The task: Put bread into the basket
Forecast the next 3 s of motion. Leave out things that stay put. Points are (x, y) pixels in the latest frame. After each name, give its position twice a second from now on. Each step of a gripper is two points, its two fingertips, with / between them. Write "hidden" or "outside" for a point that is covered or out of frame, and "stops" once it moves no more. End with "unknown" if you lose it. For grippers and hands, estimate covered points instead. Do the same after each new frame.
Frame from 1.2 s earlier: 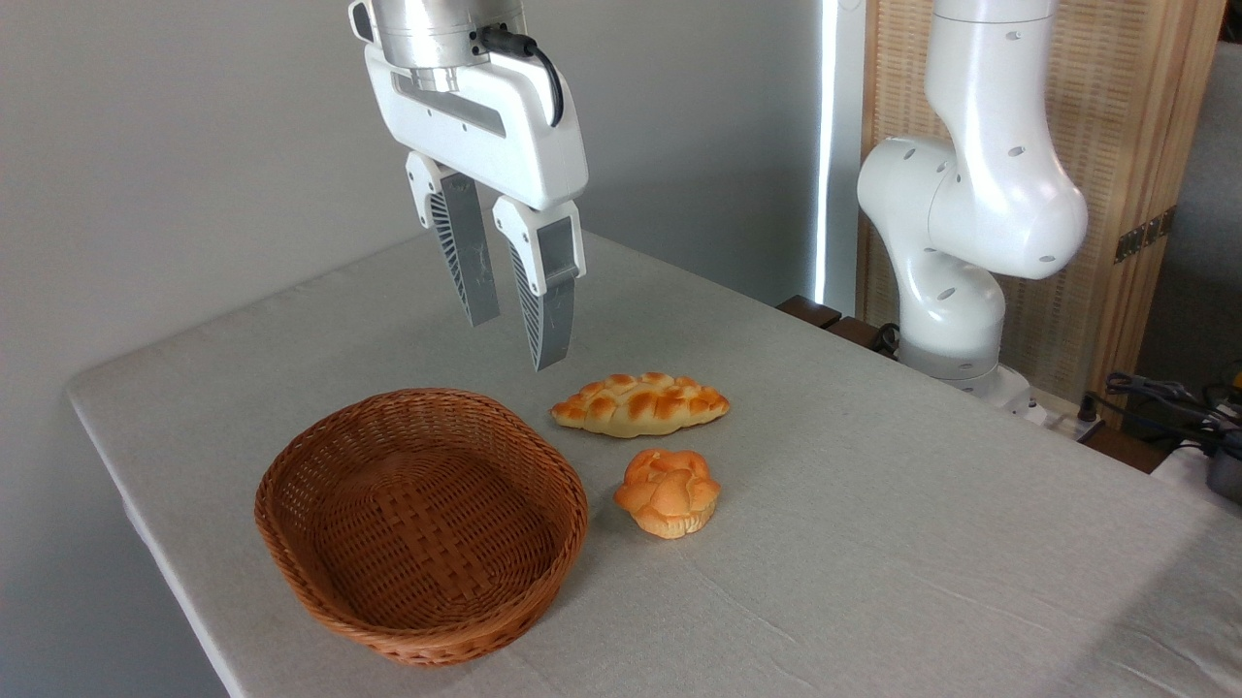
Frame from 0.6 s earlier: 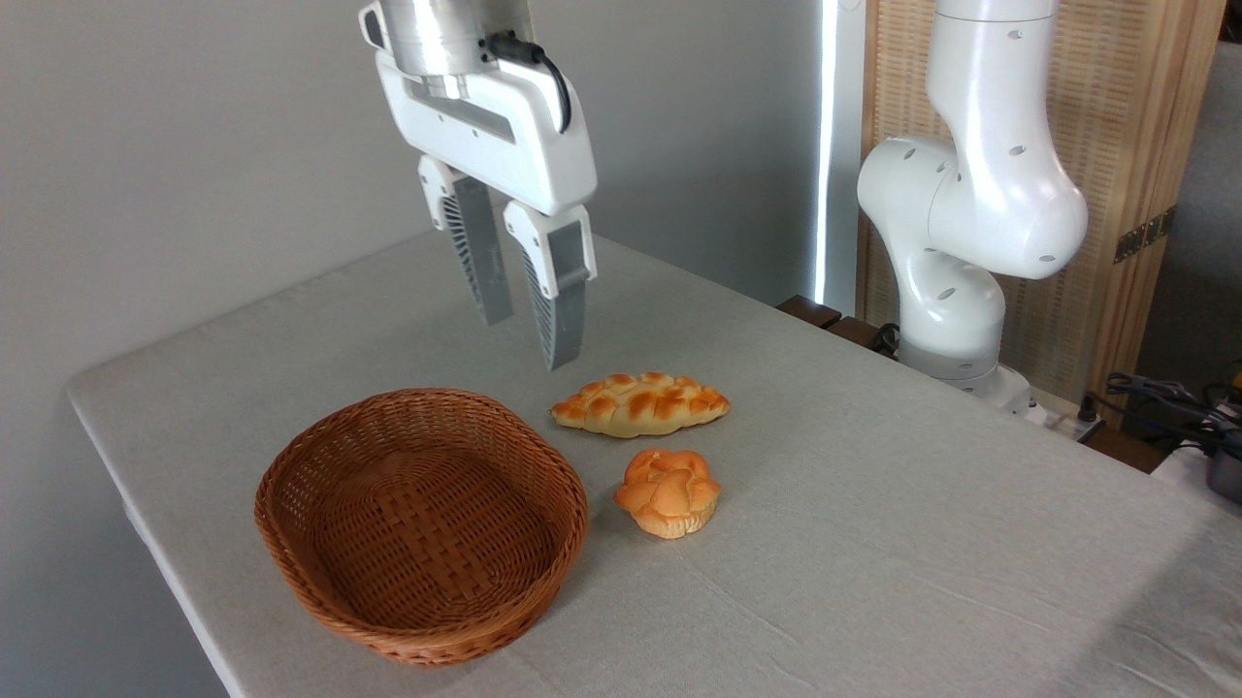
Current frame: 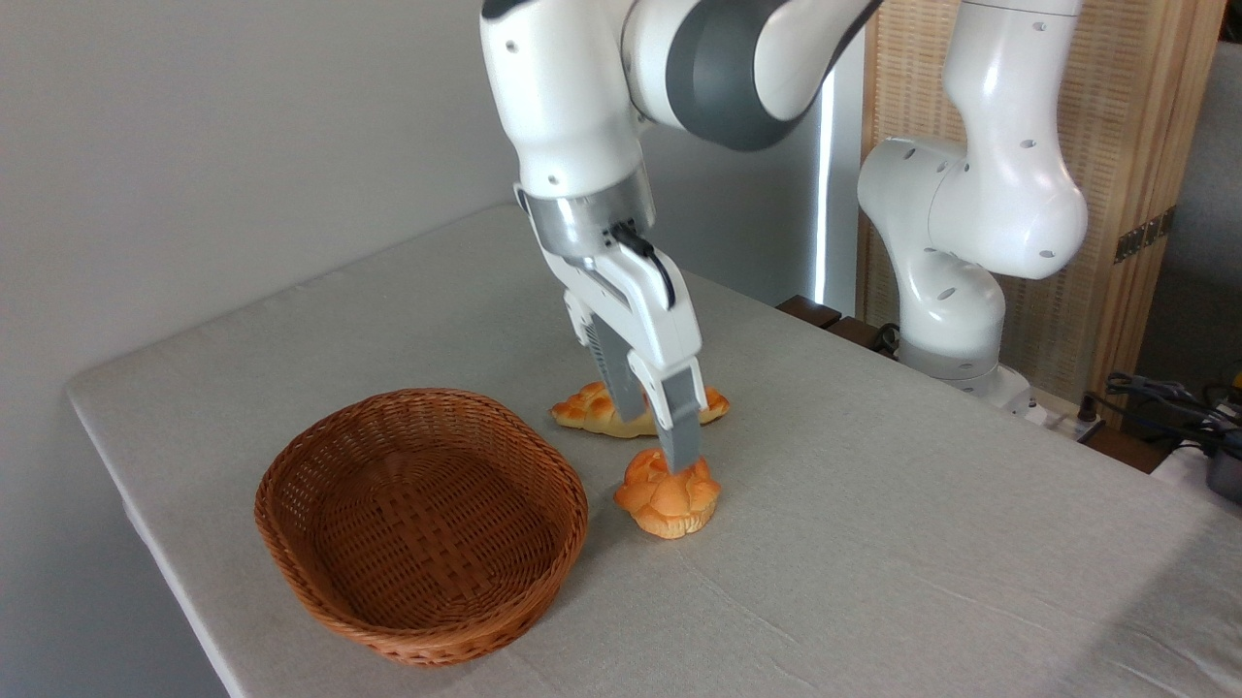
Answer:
round orange muffin bread: (668, 493) (664, 493) (665, 491) (647, 476) (543, 436) (477, 524) (471, 553)
robot gripper: (631, 417)/(677, 471) (658, 467)/(701, 512) (661, 474)/(694, 506) (647, 463)/(671, 486) (549, 419)/(567, 439) (490, 468)/(505, 498) (492, 457)/(509, 498)

